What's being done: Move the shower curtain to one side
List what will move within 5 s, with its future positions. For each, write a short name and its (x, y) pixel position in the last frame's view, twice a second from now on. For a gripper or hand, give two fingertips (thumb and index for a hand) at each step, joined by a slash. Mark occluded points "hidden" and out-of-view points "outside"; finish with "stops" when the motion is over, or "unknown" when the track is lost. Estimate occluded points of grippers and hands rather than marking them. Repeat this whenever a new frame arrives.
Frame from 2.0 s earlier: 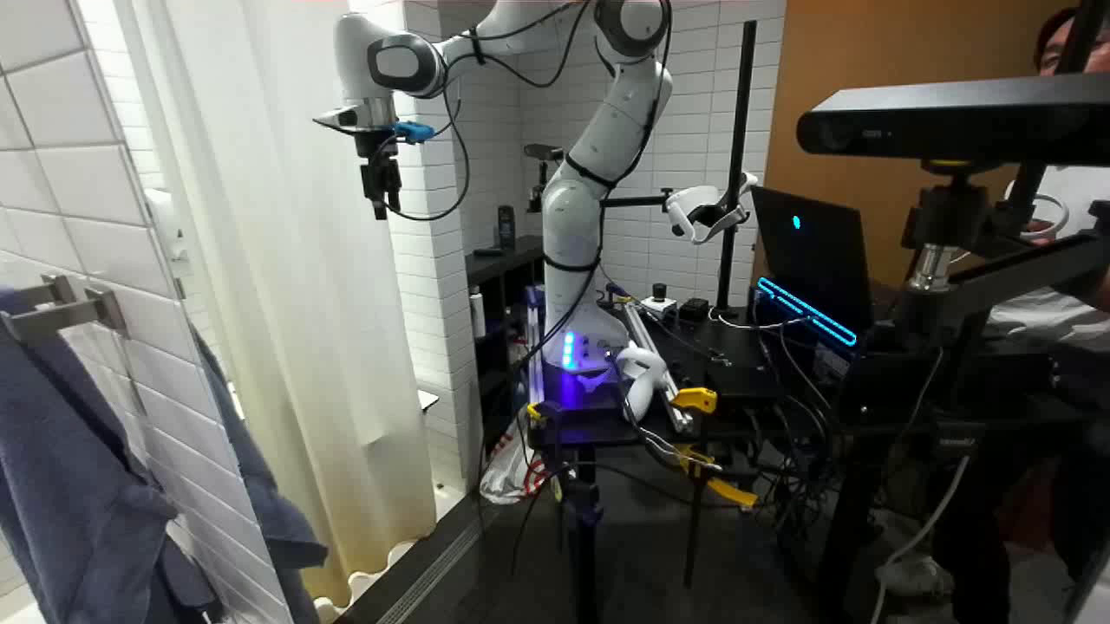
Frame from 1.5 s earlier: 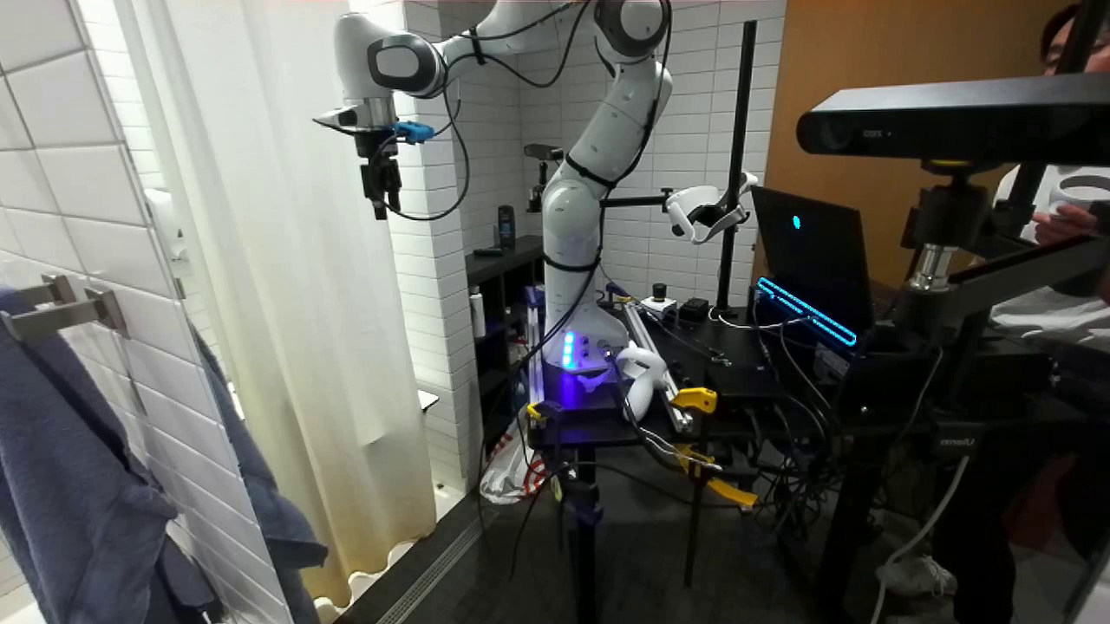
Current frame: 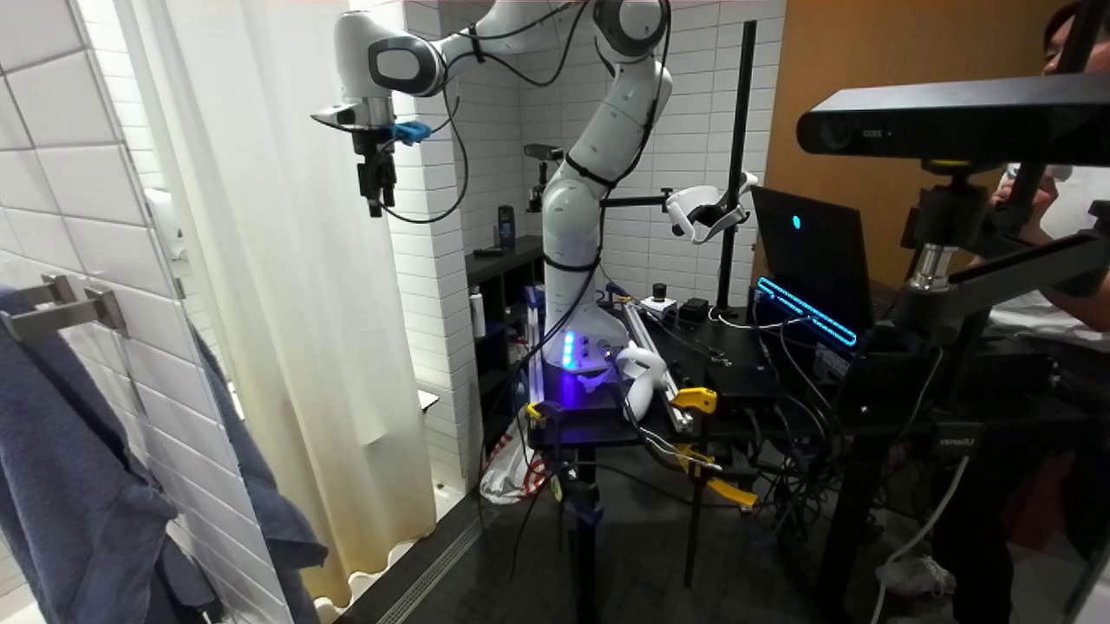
black robot gripper: (375, 217)/(390, 206) (334, 207)/(353, 198) (313, 206)/(335, 202) (312, 206)/(333, 203) (310, 206)/(333, 203) (287, 202)/(313, 202) (248, 215)/(277, 211) (224, 210)/(256, 208) (201, 208)/(236, 205) (188, 216)/(225, 209) (176, 221)/(212, 209)
operator's hand: (1016, 175)/(996, 196) (994, 172)/(970, 181) (1042, 179)/(1019, 198) (1022, 211)/(1001, 228) (976, 246)/(952, 258) (973, 237)/(950, 250) (992, 175)/(968, 182) (997, 181)/(971, 188) stops

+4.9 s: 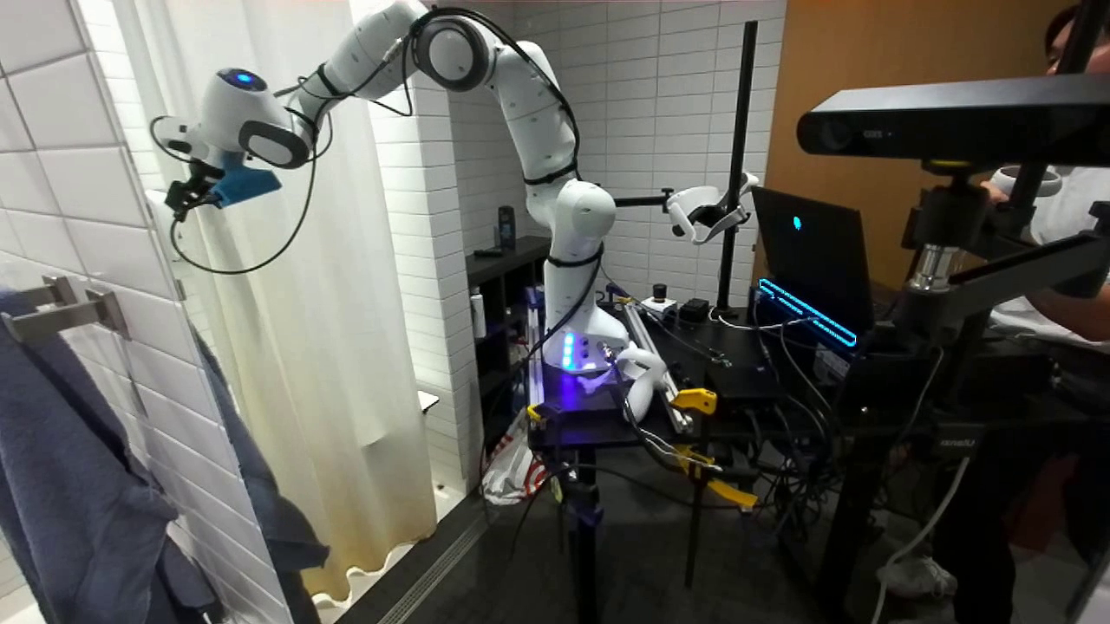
white shower curtain: (300, 277) (300, 277) (301, 278) (301, 279) (303, 279) (307, 281) (307, 281) (309, 281) (312, 281) (320, 282) (331, 283)
black robot gripper: (179, 220)/(219, 208) (169, 222)/(196, 211) (172, 220)/(202, 207) (175, 218)/(210, 203) (178, 214)/(222, 195) (190, 213)/(233, 193) (194, 216)/(231, 202) (196, 217)/(226, 208) (208, 213)/(234, 206) (229, 205)/(254, 201) (257, 199)/(274, 196)
operator's hand: (1004, 180)/(980, 187) (1004, 183)/(980, 195) (1000, 184)/(975, 197) (994, 185)/(970, 197) (988, 183)/(964, 196) (985, 184)/(961, 197) (985, 182)/(959, 198) (977, 182)/(951, 198) (963, 180)/(933, 196) (951, 180)/(922, 194) (940, 180)/(912, 192)

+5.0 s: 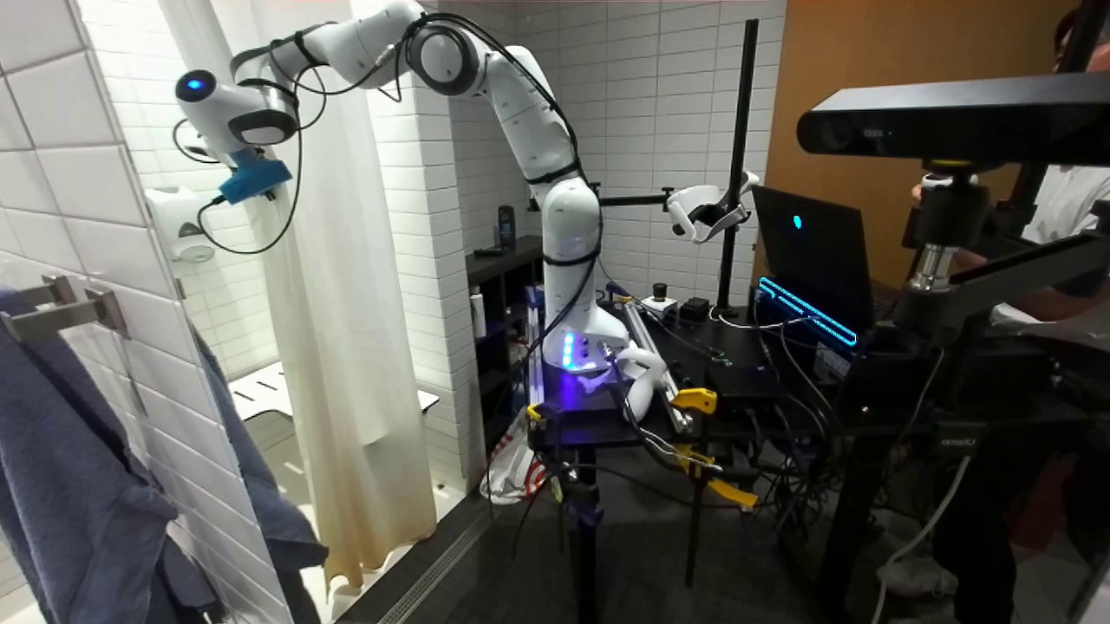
white shower curtain: (331, 283) (341, 284) (349, 283) (358, 282) (366, 281) stops
black robot gripper: (257, 199)/(274, 196) (276, 194)/(292, 193) (294, 193)/(309, 190) (311, 192)/(326, 188) (328, 191)/(343, 185) (325, 191)/(341, 185) (326, 191)/(342, 185) (326, 191)/(342, 185) (329, 191)/(342, 184) (334, 189)/(343, 181) (339, 187)/(346, 178)

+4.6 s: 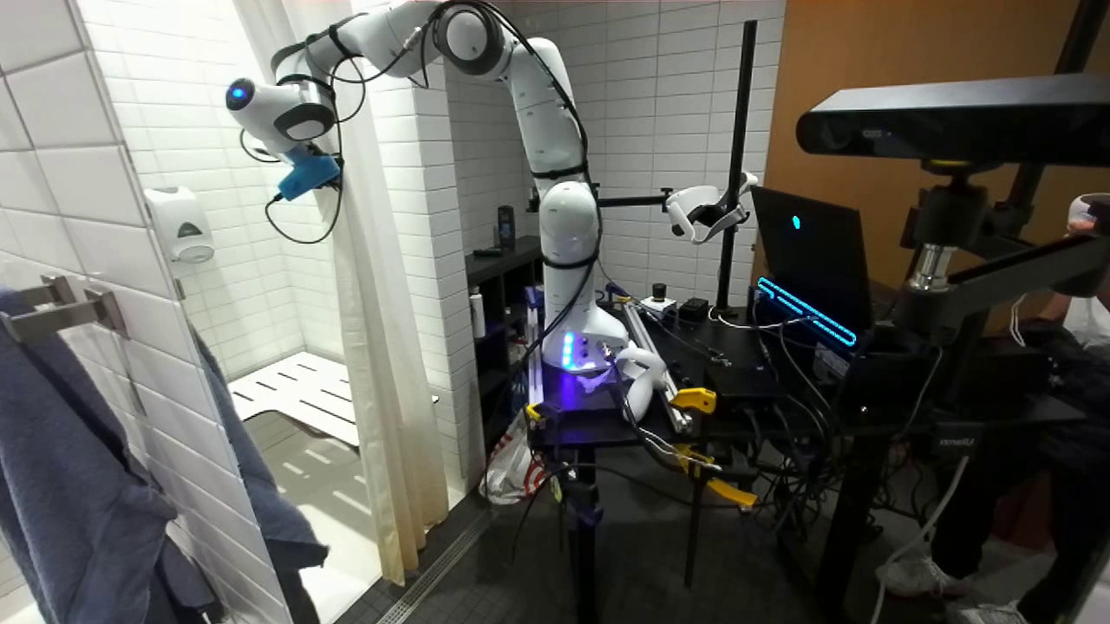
white shower curtain: (366, 283) (368, 284) (370, 285) (377, 279) (390, 268) (404, 259) (401, 260) (398, 262) (396, 264) stops
black robot gripper: (335, 189)/(343, 180) (340, 187)/(347, 177) (345, 185)/(351, 175) (364, 180)/(370, 171) (387, 177)/(395, 170) (395, 179)/(406, 174) (385, 180)/(397, 175) (368, 185)/(387, 178) (352, 190)/(377, 181) (338, 194)/(369, 184) (335, 194)/(366, 184)
operator's hand: outside outside (1023, 208)/(1002, 227) (973, 232)/(951, 249) (922, 258)/(899, 272) (920, 260)/(898, 276) (924, 260)/(902, 276) (963, 228)/(942, 245) (1003, 197)/(982, 215) (1025, 176)/(1006, 194) (981, 197)/(960, 213)

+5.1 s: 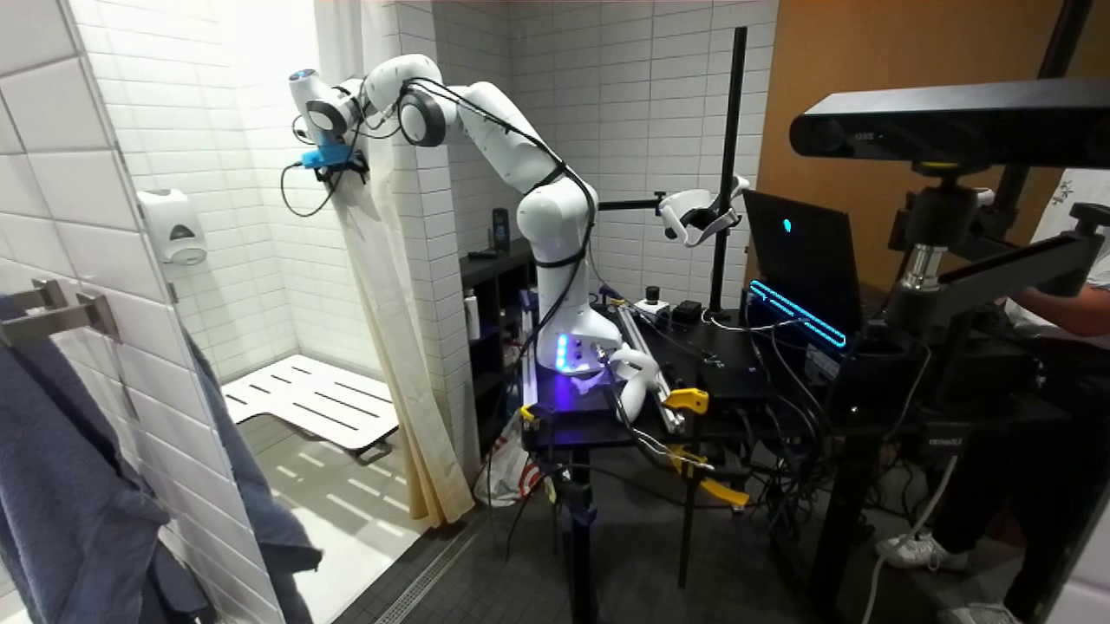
black robot gripper: (335, 194)/(366, 184) (307, 196)/(343, 187) (280, 198)/(319, 190) (247, 191)/(291, 186) (216, 171)/(264, 171) (212, 164)/(258, 167) (219, 165)/(265, 169) (226, 168)/(273, 172) (239, 145)/(284, 150) (286, 131)/(315, 133) (311, 149)/(332, 153)
operator's hand: (975, 199)/(954, 215) outside outside outside outside outside outside (1077, 187)/(1053, 206) outside outside outside

